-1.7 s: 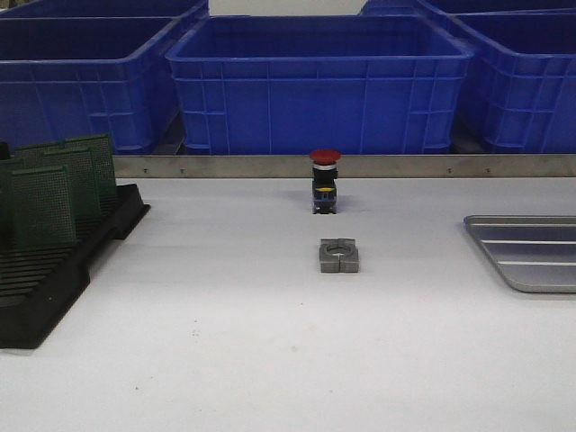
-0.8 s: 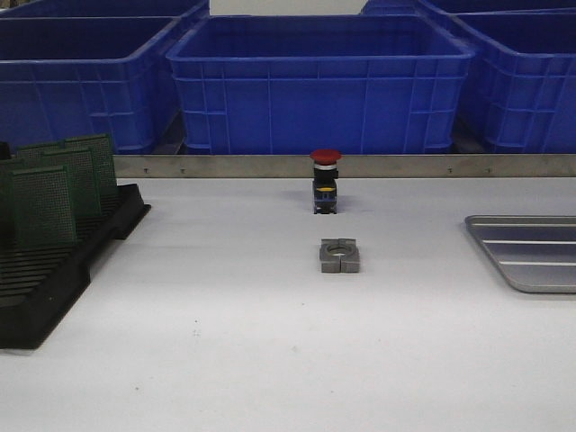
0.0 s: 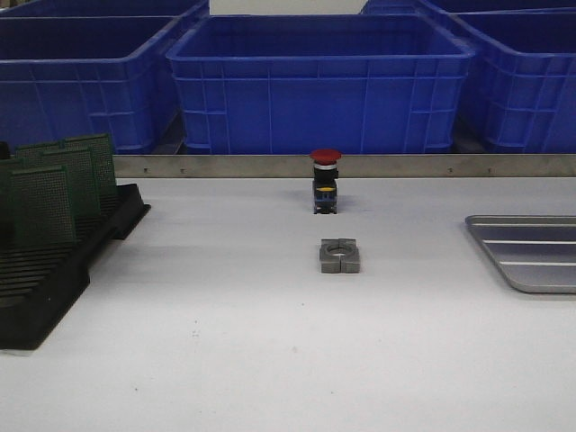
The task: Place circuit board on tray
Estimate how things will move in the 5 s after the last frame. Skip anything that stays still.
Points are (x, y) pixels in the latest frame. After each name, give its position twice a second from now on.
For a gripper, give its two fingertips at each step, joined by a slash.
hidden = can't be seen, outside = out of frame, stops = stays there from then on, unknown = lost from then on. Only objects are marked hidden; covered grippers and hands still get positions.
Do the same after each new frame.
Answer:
green perforated circuit board: hidden hidden hidden (8, 158) (159, 127) (224, 112) (229, 111) (231, 112) (232, 114) (243, 111) (259, 106)
robot's left gripper: outside (7, 221)/outside outside (35, 153)/(35, 153) (230, 115)/(229, 115) (245, 109)/(245, 110) (248, 107)/(248, 107) (251, 105)/(251, 105) (251, 105)/(251, 105) (260, 114)/(260, 114) (277, 98)/(277, 98)
robot's right gripper: outside outside outside outside outside outside outside outside outside (336, 101)/(360, 81) (266, 145)/(287, 128)

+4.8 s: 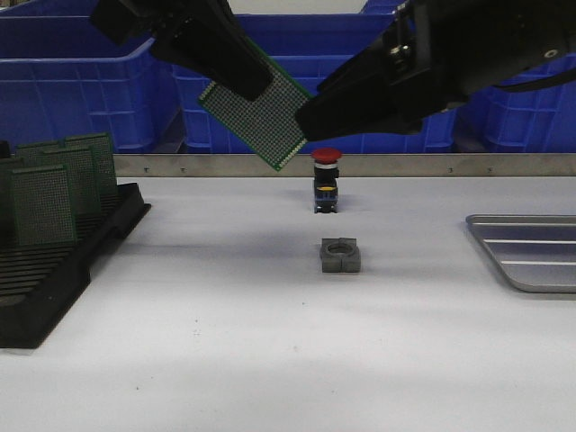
green perforated circuit board: (258, 105) (273, 112) (308, 127) (480, 166) (559, 219) (563, 246) stops
green perforated circuit board: (44, 207) (44, 207) (44, 207) (44, 207) (44, 207) (44, 207) (44, 203) (64, 177) (168, 140) (272, 102) (336, 81)
robot's left gripper: (277, 98)/(277, 98) (276, 99)/(276, 99) (271, 73)/(267, 94) (227, 62)/(225, 82) (183, 83)/(174, 110) (73, 131)/(49, 162) (76, 209)/(62, 231) (75, 174)/(74, 174) (214, 103)/(214, 103) (329, 108)/(329, 109) (360, 89)/(360, 90)
robot's right gripper: (289, 129)/(311, 110) (271, 137)/(272, 136) (315, 155)/(316, 155) (527, 176)/(528, 176) outside outside outside outside (490, 131)/(516, 135) (365, 154)/(380, 139) (343, 137)/(355, 129)

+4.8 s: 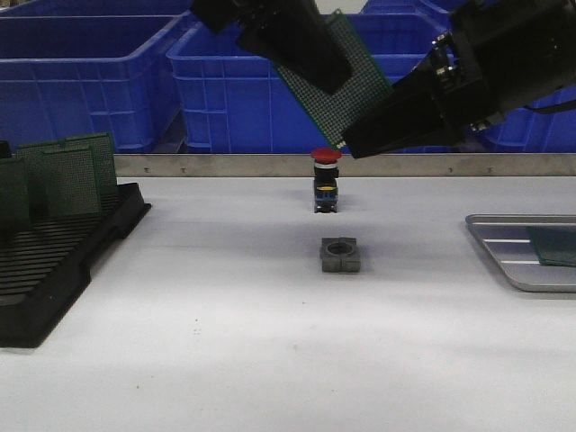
green perforated circuit board: (334, 80) (338, 82) (419, 154) (553, 191) (543, 251) stops
robot's left gripper: (360, 90)/(360, 90) (361, 88)/(361, 89) (319, 60)/(316, 75) (310, 61)/(307, 75) (293, 38)/(294, 43) outside outside outside outside stops
robot's right gripper: (343, 149)/(359, 135) (346, 135)/(347, 135) (424, 197)/(424, 197) (563, 232)/(564, 232) outside outside outside outside stops

